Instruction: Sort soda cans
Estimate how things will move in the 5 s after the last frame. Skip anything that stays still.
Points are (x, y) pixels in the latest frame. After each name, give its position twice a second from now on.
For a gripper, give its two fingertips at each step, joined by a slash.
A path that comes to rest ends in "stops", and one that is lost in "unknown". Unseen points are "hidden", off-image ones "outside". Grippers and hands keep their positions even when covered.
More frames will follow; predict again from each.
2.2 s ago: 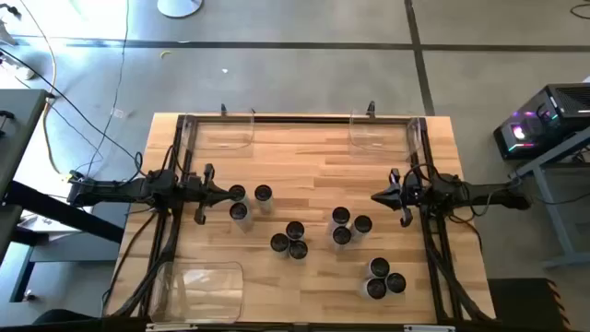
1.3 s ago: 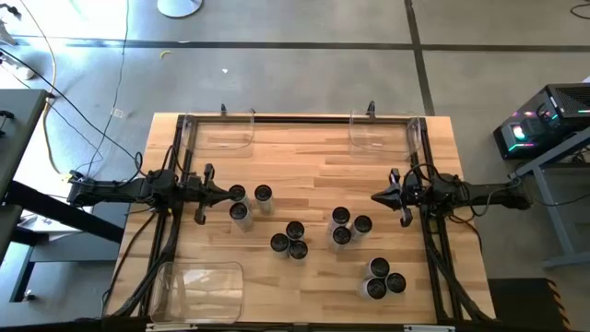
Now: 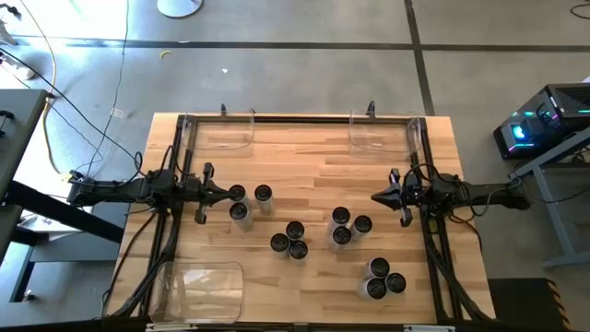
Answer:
robot's right gripper: (371, 198)/(371, 198) (371, 198)/(371, 198) (371, 198)/(371, 198) (371, 192)/(371, 192) (382, 175)/(382, 173) (376, 178)/(377, 164) (348, 199)/(350, 181) (364, 222)/(366, 202) (367, 228)/(369, 209) (363, 227)/(365, 208) (361, 229)/(363, 208)

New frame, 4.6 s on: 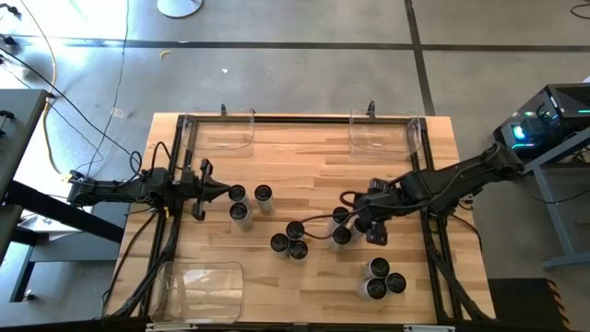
silver can with black top: (360, 227) (360, 227) (360, 227) hidden (360, 158) (367, 125) (364, 122) (361, 122) (362, 119) stops
robot's right gripper: (362, 228)/(364, 209) (361, 231)/(362, 209) (357, 233)/(357, 212) (361, 233)/(361, 215) (369, 195)/(373, 179) (374, 119)/(384, 106) (366, 119)/(374, 110) (360, 118)/(367, 109) (361, 113)/(373, 97) (365, 102)/(380, 85) (361, 198)/(363, 172)

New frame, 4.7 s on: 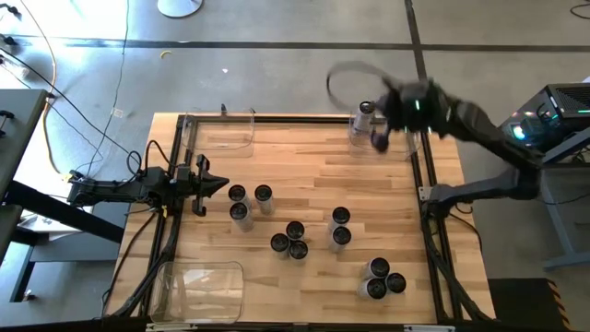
silver can with black top: (393, 283) (393, 283) (393, 283) (393, 283) (393, 283) hidden hidden hidden (375, 153) (370, 132) (366, 134)
robot's right gripper: (355, 133)/(365, 111) (371, 230)/(370, 204) (397, 272)/(402, 245) (394, 289)/(401, 264) (393, 296)/(399, 270) (391, 289)/(393, 271) (411, 261)/(417, 246) (384, 208)/(394, 196) (382, 148)/(396, 137) (373, 127)/(383, 117) (358, 135)/(367, 125)

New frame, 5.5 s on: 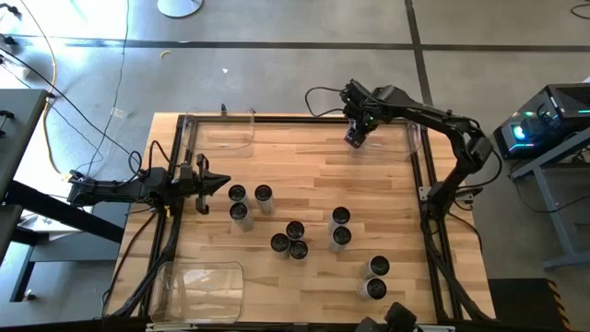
robot's left gripper: (231, 178)/(231, 178) (231, 178)/(231, 178) (231, 178)/(231, 178) (231, 179)/(231, 179) (230, 178)/(230, 178) (220, 166)/(220, 166) (218, 164)/(218, 164) (249, 178)/(249, 178) (263, 163)/(265, 173) (267, 170)/(272, 189) (269, 177)/(273, 194)
robot's right gripper: (354, 136)/(364, 122) (353, 131)/(364, 117) (357, 120)/(369, 104) (364, 197)/(367, 175) (372, 257)/(366, 233) (389, 279)/(383, 253) (360, 267)/(356, 242) (327, 242)/(323, 216) (341, 236)/(339, 210) stops

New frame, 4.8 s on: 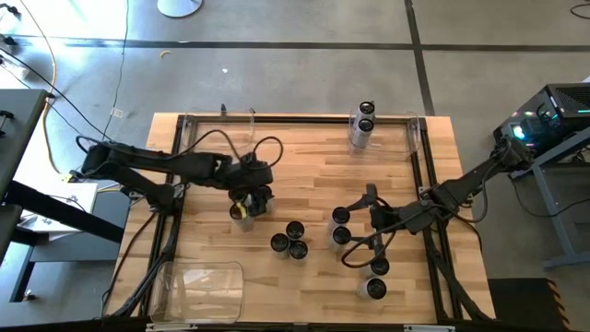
silver can with black top: (265, 199) (265, 199) (265, 199) (265, 199) (266, 201) (279, 191) (262, 129) (242, 113) (246, 121) stops
robot's left gripper: (270, 177)/(274, 195) (264, 177)/(267, 195) (266, 175)/(267, 193) (265, 184)/(265, 202) (267, 185)/(267, 202) (280, 174)/(281, 190) (255, 109)/(263, 123) (232, 94)/(242, 103) (239, 105)/(248, 113) (238, 106)/(249, 115) (233, 93)/(245, 103)

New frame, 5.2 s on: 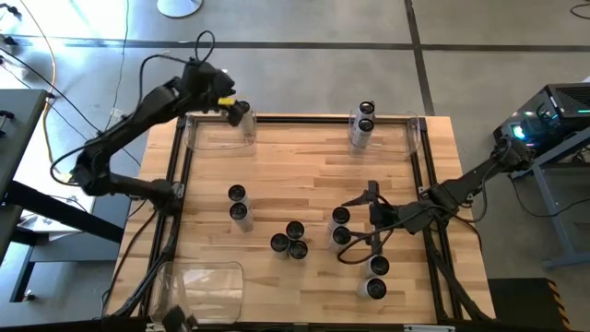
robot's left gripper: (237, 93)/(248, 106) (273, 140)/(279, 160) (279, 165)/(286, 185) (299, 195)/(300, 216) (300, 196)/(301, 217) (300, 196)/(301, 217) (300, 196)/(301, 217) (300, 195)/(301, 216) (300, 195)/(301, 216) (299, 195)/(301, 216) (293, 192)/(296, 212)
robot's right gripper: (342, 233)/(341, 208) (349, 248)/(347, 224) (343, 242)/(351, 223) (331, 243)/(343, 226) (334, 242)/(346, 224) (342, 238)/(354, 220) (347, 235)/(358, 217) (347, 241)/(355, 221) (345, 238)/(353, 218) (349, 235)/(354, 220) (361, 193)/(368, 179)

